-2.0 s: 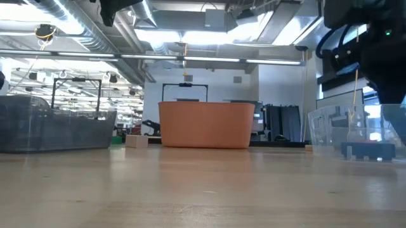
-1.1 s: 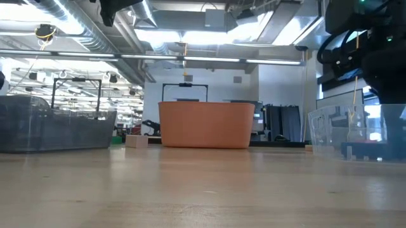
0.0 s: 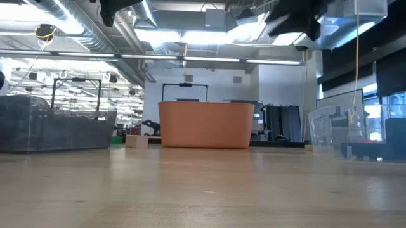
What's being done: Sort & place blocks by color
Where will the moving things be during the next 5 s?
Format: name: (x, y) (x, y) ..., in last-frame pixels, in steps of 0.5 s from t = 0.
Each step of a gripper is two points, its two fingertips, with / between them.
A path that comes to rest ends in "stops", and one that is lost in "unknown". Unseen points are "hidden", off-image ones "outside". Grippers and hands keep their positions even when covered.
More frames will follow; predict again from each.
flat wooden block: (313, 148) (313, 148) (313, 148) (313, 148) (314, 148) (315, 147) (287, 103) (256, 55) (251, 49) (236, 35) (213, 16)
robot's left gripper: outside outside outside outside outside (144, 2)/outside (144, 3)/outside (146, 4)/outside (146, 3)/outside (174, 27)/(173, 10) (199, 17)/outside
robot's right gripper: (264, 23)/(268, 35) outside/(252, 0) (286, 65)/(297, 70) (309, 121)/(316, 121) (312, 144)/(319, 140) (313, 155)/(318, 153) (271, 96)/(275, 103) (246, 41)/(249, 51) (246, 40)/(248, 50) (218, 34)/(220, 44) outside/(197, 12)

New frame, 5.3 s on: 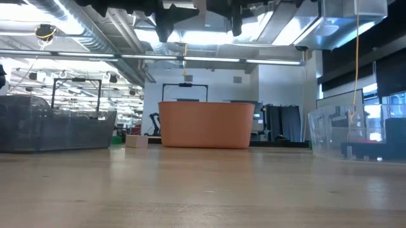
flat wooden block: (200, 5) hidden hidden hidden (103, 40) (65, 105) (63, 132) hidden hidden hidden hidden
thick wooden block: (136, 141) (136, 141) (136, 141) (136, 141) (136, 141) (136, 141) (136, 141) (136, 141) (136, 141) (130, 141) (117, 141)
orange plastic bin: (206, 125) (206, 125) (206, 125) (206, 125) (206, 125) (206, 125) (206, 125) (206, 125) (206, 125) (211, 124) (215, 124)
robot's left gripper: (200, 13)/outside outside outside (169, 10)/outside (109, 43)/(111, 36) (63, 120)/(68, 118) (64, 135)/(71, 133) (102, 82)/(106, 74) (150, 104)/(132, 104) (153, 134)/(134, 136) (149, 136)/(132, 137)
robot's right gripper: outside/(195, 2) outside outside outside/(220, 11) (258, 7)/(268, 30) (263, 20)/(275, 38) stops

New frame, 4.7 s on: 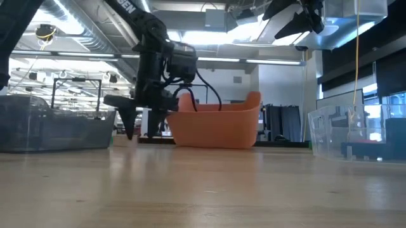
thick wooden block: (125, 141) (112, 141) (112, 141) (112, 141) (119, 141) (124, 141) stops
robot's left gripper: (149, 136)/(131, 138) (150, 133)/(133, 135) (153, 106)/(143, 109) (124, 111)/(127, 110) (109, 133)/(109, 133) (129, 132)/(129, 132) (130, 117)/(130, 117) (133, 124)/(127, 125) (129, 126)/(121, 126) (128, 131)/(119, 131) (125, 138)/(115, 138)

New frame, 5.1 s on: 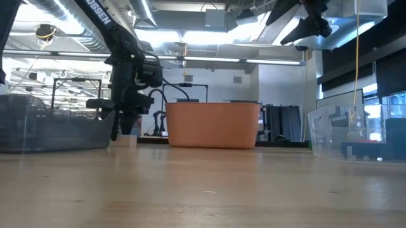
thick wooden block: (124, 141) (122, 139) (140, 83) (149, 10) (138, 8) (109, 17) (63, 75) (49, 115) (42, 132) hidden hidden
robot's left gripper: (125, 138)/(115, 138) (123, 136)/(117, 136) (142, 82)/(141, 83) (147, 12)/(147, 5) (146, 5)/outside (111, 23)/(109, 16) (44, 75)/(42, 73) (35, 117)/(35, 116) (43, 119)/(43, 119) (106, 58)/(108, 49) outside
robot's right gripper: (266, 26)/(281, 44) (266, 27)/(281, 44) (266, 27)/(281, 44) (260, 13)/(270, 33) outside/(255, 9) outside/(256, 10) outside/(256, 11) outside/(258, 15) stops

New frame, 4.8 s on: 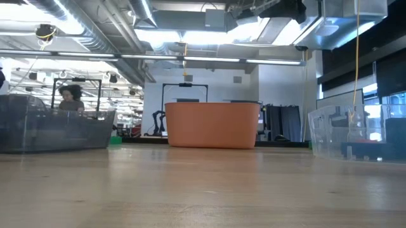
tan wooden block: hidden hidden hidden hidden hidden hidden (398, 62) (226, 9) hidden hidden hidden
robot's right gripper: outside/(259, 17) outside/(259, 18) outside/(351, 19) outside outside outside outside (234, 17)/(234, 20) outside/(225, 1) outside outside/(199, 2)

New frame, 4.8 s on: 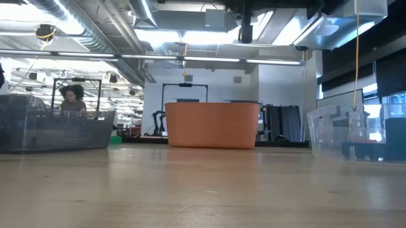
tan wooden block: hidden hidden (181, 1) hidden hidden (103, 49) (69, 82) (40, 115) (30, 134) hidden hidden
robot's left gripper: outside outside outside outside outside outside (59, 96)/(64, 91) (34, 123)/(40, 120) (37, 126)/(43, 124) (37, 124)/(47, 119) (116, 38)/(120, 21)
robot's right gripper: outside outside outside (249, 13)/(254, 32) outside outside outside/(256, 1) outside/(255, 6) stops

